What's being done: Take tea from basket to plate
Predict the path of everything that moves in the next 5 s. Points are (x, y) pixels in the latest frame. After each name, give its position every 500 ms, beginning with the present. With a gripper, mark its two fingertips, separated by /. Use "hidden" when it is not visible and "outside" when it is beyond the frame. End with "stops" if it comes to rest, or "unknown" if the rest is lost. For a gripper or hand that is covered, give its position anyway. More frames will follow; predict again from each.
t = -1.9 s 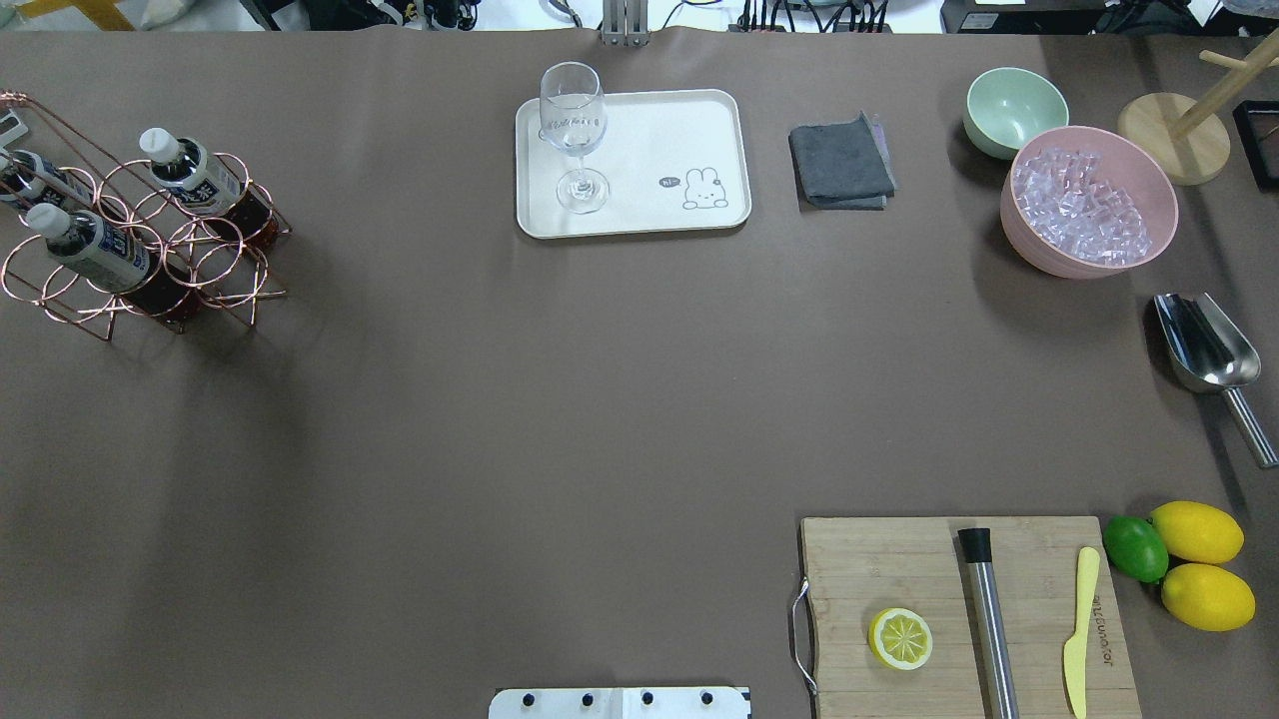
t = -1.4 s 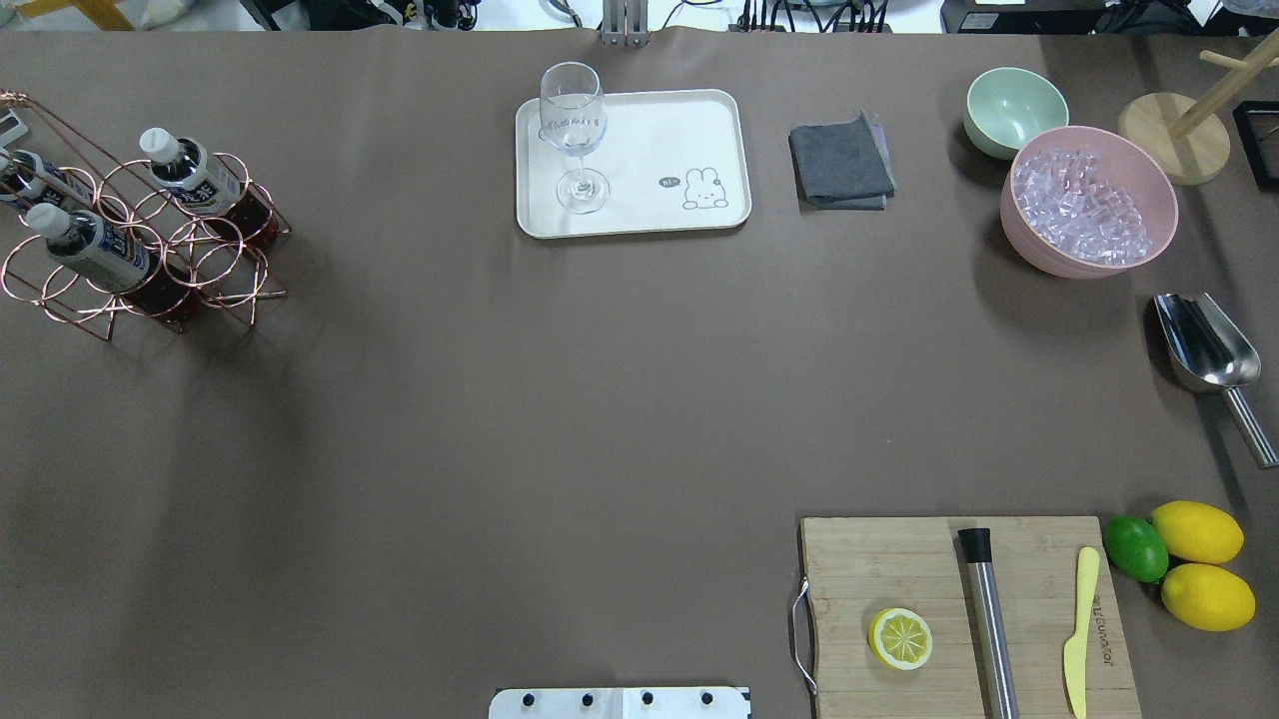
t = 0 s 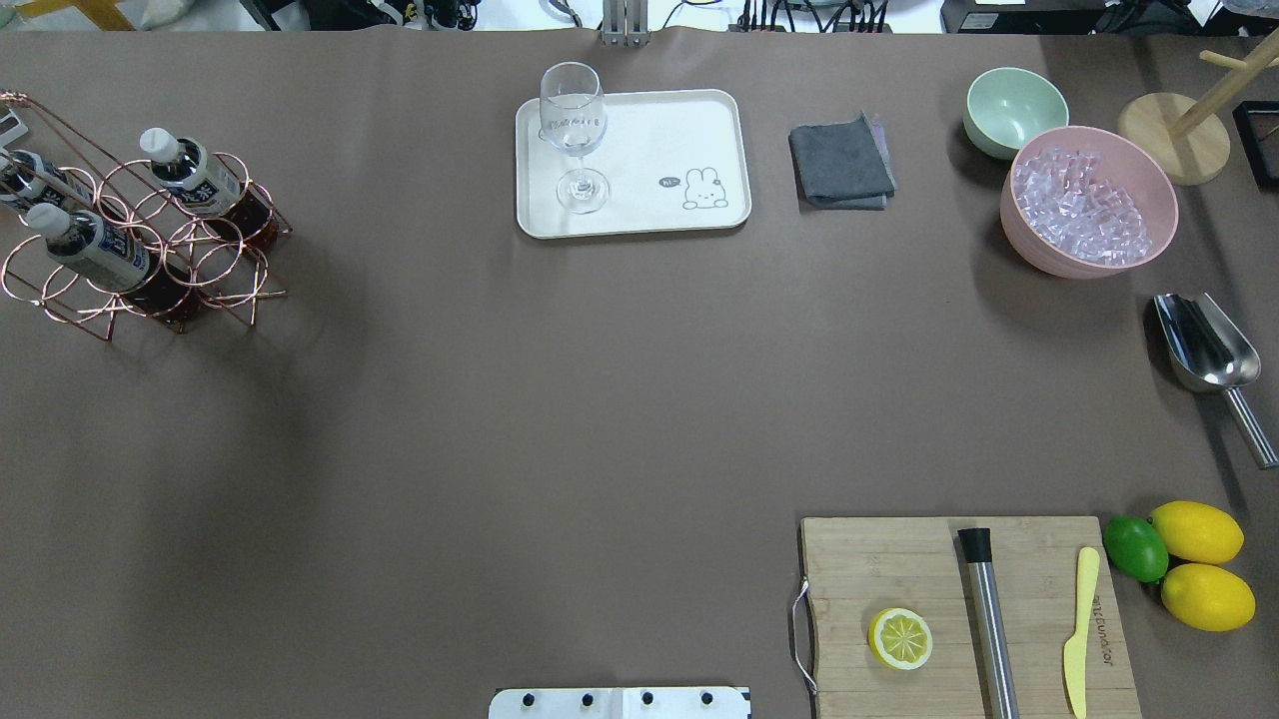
copper wire basket: (140, 234) (140, 234) (140, 234) (140, 234) (140, 233) (142, 231) (144, 228) (172, 222) (280, 244) (399, 277) (515, 339)
tea bottle with white cap: (212, 192) (212, 192) (212, 192) (212, 192) (212, 191) (212, 185) (212, 180) (245, 164) (363, 192) (490, 233) (609, 295)
tea bottle with white cap: (116, 266) (116, 266) (116, 266) (116, 266) (117, 264) (121, 257) (126, 250) (158, 246) (265, 271) (383, 307) (499, 369)
tea bottle with white cap: (52, 200) (52, 200) (52, 200) (52, 200) (51, 200) (46, 203) (40, 206) (66, 188) (190, 197) (324, 221) (442, 282)
robot's left gripper: outside outside outside outside outside outside outside (36, 78)/(36, 99) (167, 123)/(170, 143) (316, 125)/(314, 149) (473, 184)/(469, 209)

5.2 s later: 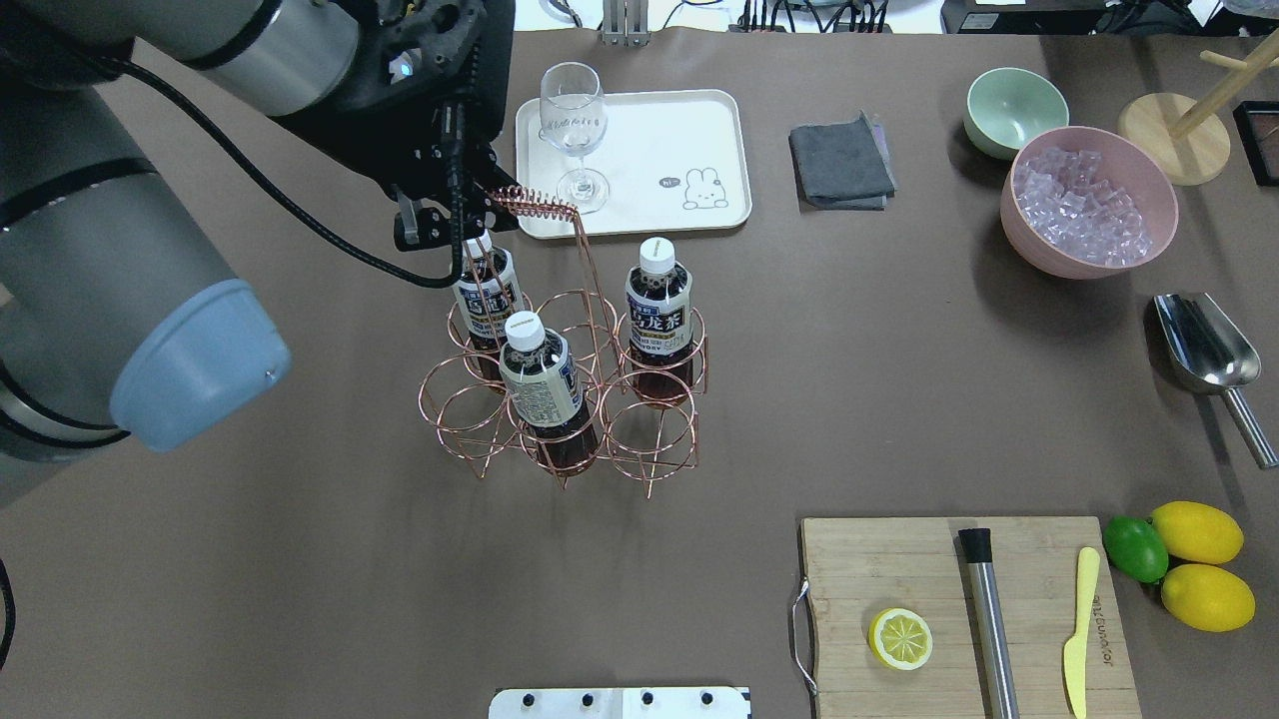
copper wire basket: (564, 365) (573, 340) (580, 363) (587, 391) (595, 407) stops
tea bottle with white cap: (659, 322) (659, 291) (667, 314) (675, 343) stops
tea bottle with white cap: (548, 395) (566, 368) (574, 395) (581, 428) (591, 445) stops
tea bottle with white cap: (492, 308) (495, 293) (501, 317) (508, 345) (509, 365) (508, 362) (508, 363) (508, 368) stops
robot's left gripper: (512, 202)/(509, 228) (567, 246)/(568, 271) (579, 272)/(581, 297) (599, 299)/(602, 323) (601, 303)/(605, 327) (591, 302)/(595, 326) (583, 305)/(587, 330) (573, 310)/(577, 335) stops
robot's right gripper: outside outside (1207, 208)/(1253, 150) (1142, 199)/(1180, 140) (928, 153)/(978, 96) (780, 187)/(838, 135) (720, 234)/(781, 188) (693, 287)/(754, 240) (678, 304)/(741, 253) (663, 309)/(727, 258) (653, 314)/(718, 263)

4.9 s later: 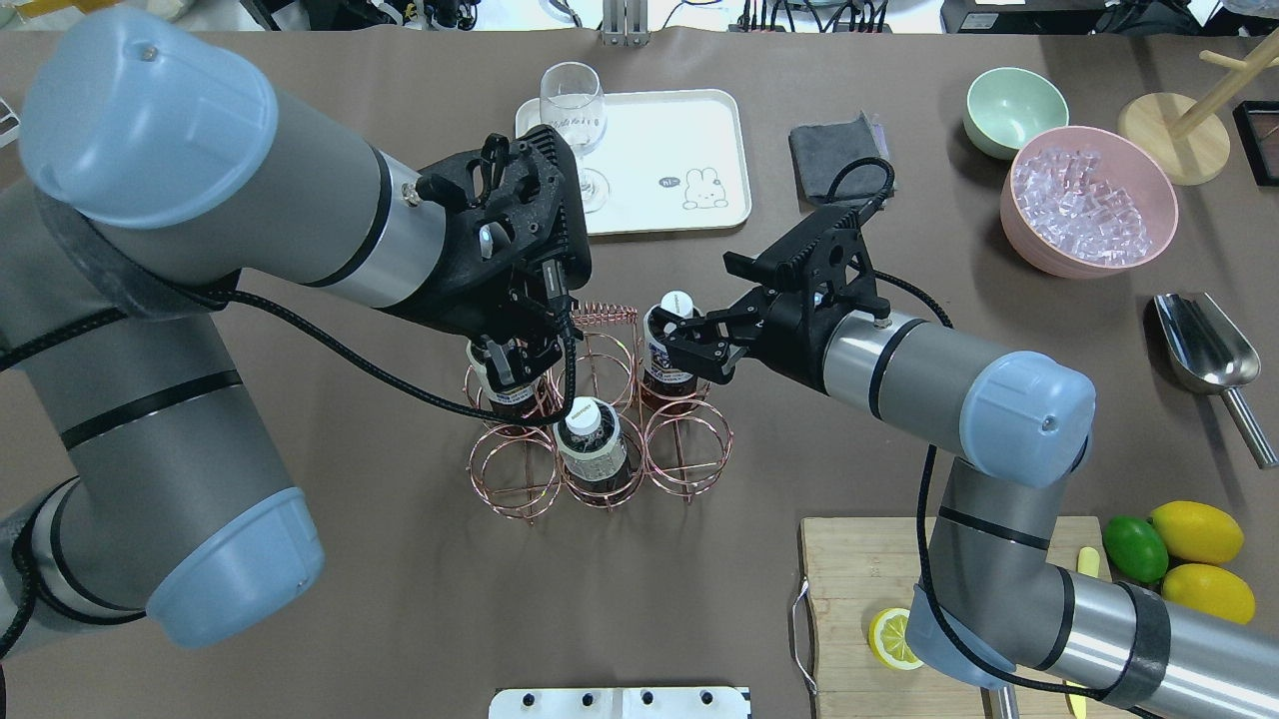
copper wire basket: (600, 411) (600, 411) (600, 411) (600, 411) (600, 411) (601, 411) (602, 412) (602, 412) (602, 413) (596, 412) (571, 404)
tea bottle with white cap: (674, 350) (674, 350) (674, 350) (674, 350) (674, 350) (676, 346) (686, 330) (723, 276) (759, 221) (813, 143) (804, 86)
tea bottle with white cap: (594, 449) (594, 449) (594, 449) (594, 449) (594, 449) (595, 448) (596, 447) (596, 446) (597, 446) (591, 443) (564, 434)
tea bottle with white cap: (512, 375) (512, 375) (512, 377) (512, 377) (512, 377) (512, 377) (512, 378) (513, 378) (513, 379) (508, 378) (484, 370)
robot's right gripper: (654, 313)/(719, 262) (646, 330)/(712, 278) (648, 324)/(692, 289) (652, 314)/(687, 285) (651, 308)/(686, 279) (653, 307)/(688, 279) (655, 302)/(681, 281) (672, 259)/(699, 238) (722, 175)/(750, 153) (853, 31)/(882, 10) outside

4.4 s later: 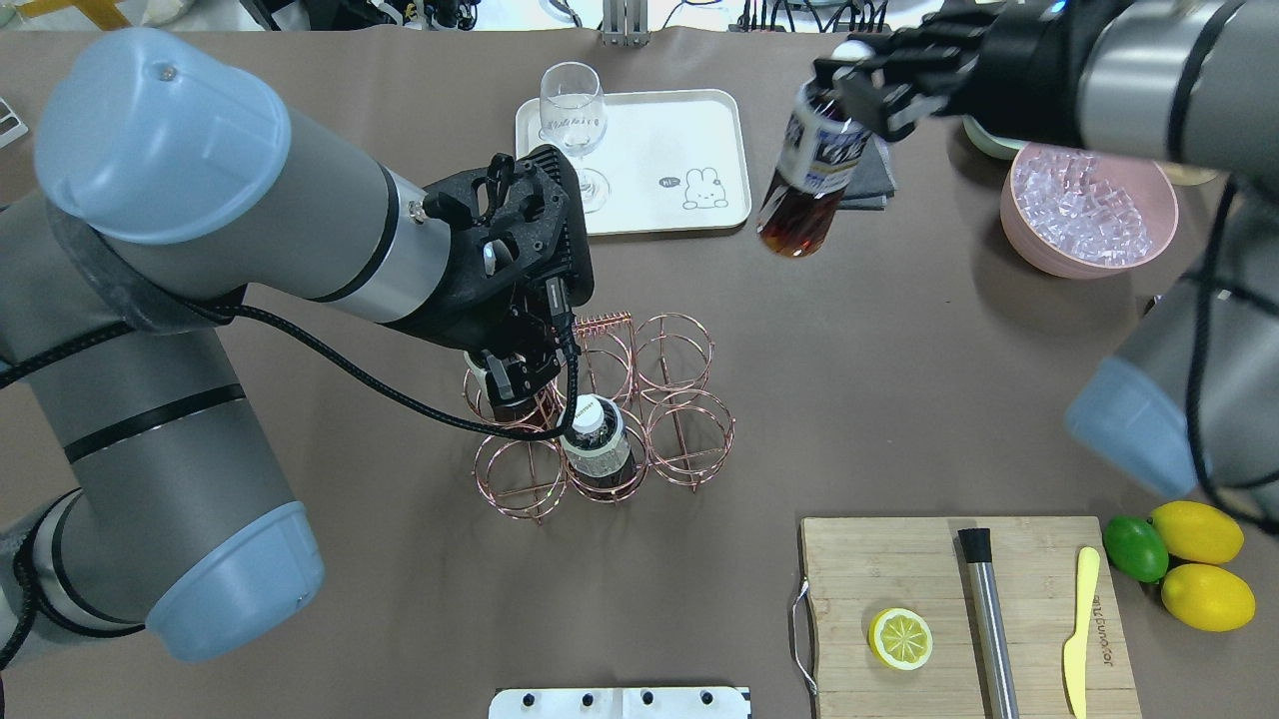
copper wire basket: (602, 413) (576, 405) (551, 397) (469, 383) (337, 363) (204, 344) (157, 341) (128, 284) (108, 252) stops
tea bottle with white cap: (815, 156) (806, 99) (796, 42) (772, 33) (737, 66) (701, 99) (693, 113) stops
tea bottle with white cap: (598, 445) (570, 436) (543, 428) (457, 412) (321, 391) (185, 370) (129, 367) (86, 304) (63, 266) stops
tea bottle with white cap: (514, 379) (489, 371) (465, 363) (377, 351) (234, 334) (90, 317) (54, 310) (31, 239) (25, 198) stops
robot's left gripper: (568, 334)/(571, 359) (557, 326)/(560, 351) (504, 308)/(508, 334) (370, 285)/(373, 311) (164, 241)/(167, 267) outside outside outside outside stops
robot's right gripper: (817, 68)/(846, 47) outside outside outside outside (683, 20)/(708, 9) (678, 46)/(702, 34) (679, 46)/(704, 35) (683, 48)/(708, 37) (675, 52)/(720, 32) (690, 2)/outside

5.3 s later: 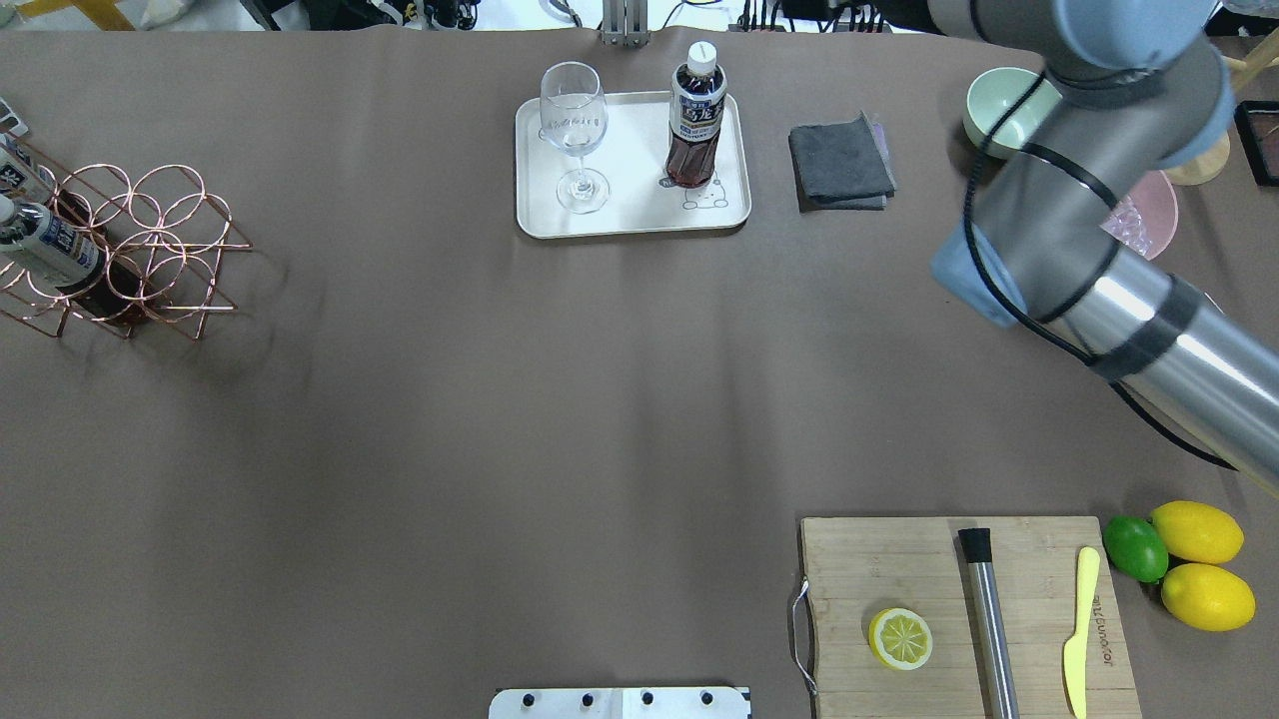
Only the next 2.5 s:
robot's right gripper: outside (984, 65)/(1081, 38) (1157, 169)/(1255, 146) outside outside outside

